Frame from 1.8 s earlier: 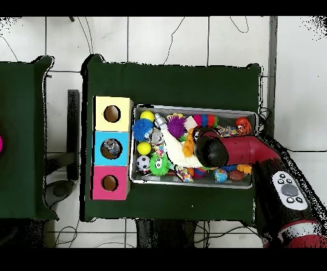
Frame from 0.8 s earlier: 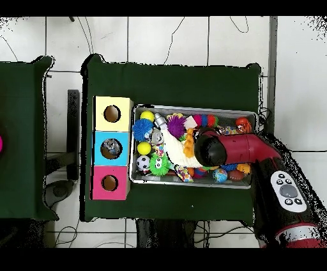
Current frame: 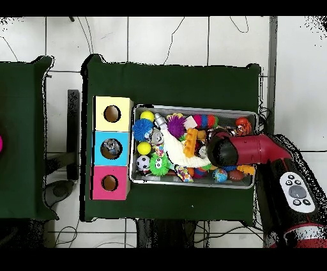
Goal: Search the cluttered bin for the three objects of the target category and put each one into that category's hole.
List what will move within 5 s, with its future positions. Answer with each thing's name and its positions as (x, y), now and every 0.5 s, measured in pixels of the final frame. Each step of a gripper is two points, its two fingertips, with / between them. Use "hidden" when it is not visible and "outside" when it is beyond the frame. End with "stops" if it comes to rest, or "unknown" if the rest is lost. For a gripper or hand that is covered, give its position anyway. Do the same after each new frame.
small orange ball: (242, 123) (242, 123) (241, 123) (237, 123) (233, 122) (224, 122) (227, 122) (230, 122) (226, 122) stops
polka-dot cloth: (228, 136) (233, 138) (235, 139) (235, 141) hidden hidden hidden hidden hidden hidden hidden
gripper: (216, 131)/(226, 130) (230, 134)/(240, 132) (234, 136)/(244, 135) (234, 140)/(241, 139) (241, 139)/(241, 139) (240, 140)/(240, 140) (241, 152)/(241, 152) (229, 150)/(229, 150) (215, 145)/(215, 145) (204, 146)/(214, 146) (203, 147)/(213, 147)

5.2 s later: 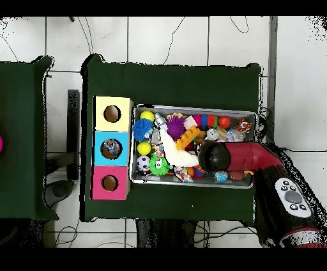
polka-dot cloth: hidden hidden (220, 145) (221, 145) (217, 143) (212, 141) stops
gripper: (203, 147)/(213, 146) (209, 142)/(219, 142) (221, 137)/(232, 137) (224, 136)/(235, 136) (220, 135)/(231, 135) (217, 131)/(228, 131) (219, 129)/(230, 128) (229, 127)/(239, 126) (233, 126)/(244, 125) (227, 129)/(238, 128) (227, 135)/(237, 134)

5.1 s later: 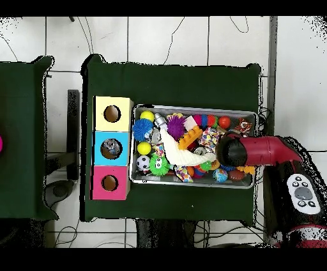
small orange ball: (224, 122) (224, 122) (224, 122) (224, 122) (224, 122) (225, 122) (230, 122) (233, 122) (227, 122) (225, 122) (228, 122)
polka-dot cloth: (214, 141) (216, 142) (216, 142) (216, 142) (215, 142) (214, 142) (212, 143) (212, 145) (214, 147) stops
gripper: (229, 136)/(239, 135) (239, 137)/(250, 136) (246, 132)/(257, 131) (244, 128)/(255, 128) (234, 125)/(244, 125) (231, 125)/(241, 125) (225, 130)/(234, 129) (226, 141)/(236, 139) (235, 142)/(245, 141) (239, 137)/(249, 136) (237, 137)/(247, 136)

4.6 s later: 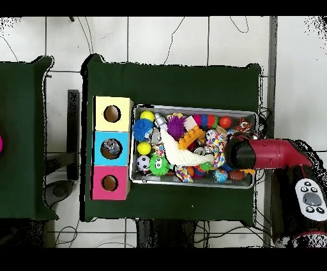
small orange ball: (225, 122) (229, 122) (232, 122) (231, 122) (228, 122) (228, 122) (230, 122) (232, 122) (231, 122) (230, 122) (228, 122)
gripper: (239, 136)/(249, 135) (236, 138)/(246, 137) (231, 139)/(241, 139) (227, 136)/(237, 135) (229, 135)/(239, 134) (235, 138)/(245, 137) (235, 142)/(245, 141) (234, 147)/(244, 146) (233, 151)/(243, 150) (233, 150)/(242, 148) (233, 148)/(242, 146)

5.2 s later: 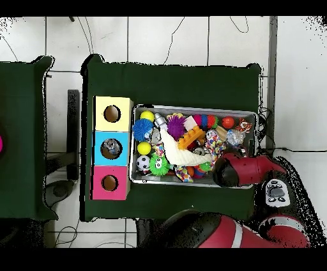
crumpled clear plastic bottle: (235, 138) (235, 138) (235, 136) (235, 135) (234, 134) (234, 134) (234, 134) (234, 133) (234, 132) stops
gripper: (233, 148)/(242, 146) (233, 146)/(242, 144) (232, 144)/(241, 141) (232, 144)/(241, 140) (232, 139)/(241, 135) (235, 137)/(243, 133) (236, 136)/(244, 131) (239, 139)/(247, 134) (239, 136)/(247, 132) stops

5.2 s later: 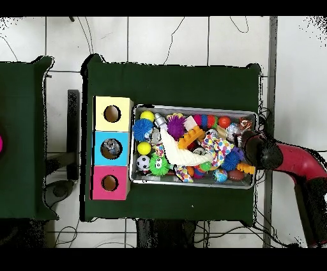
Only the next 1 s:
crumpled clear plastic bottle: (232, 129) (230, 130) (226, 131)
gripper: (237, 134)/(246, 132) (232, 132)/(241, 130) (217, 126)/(225, 123)

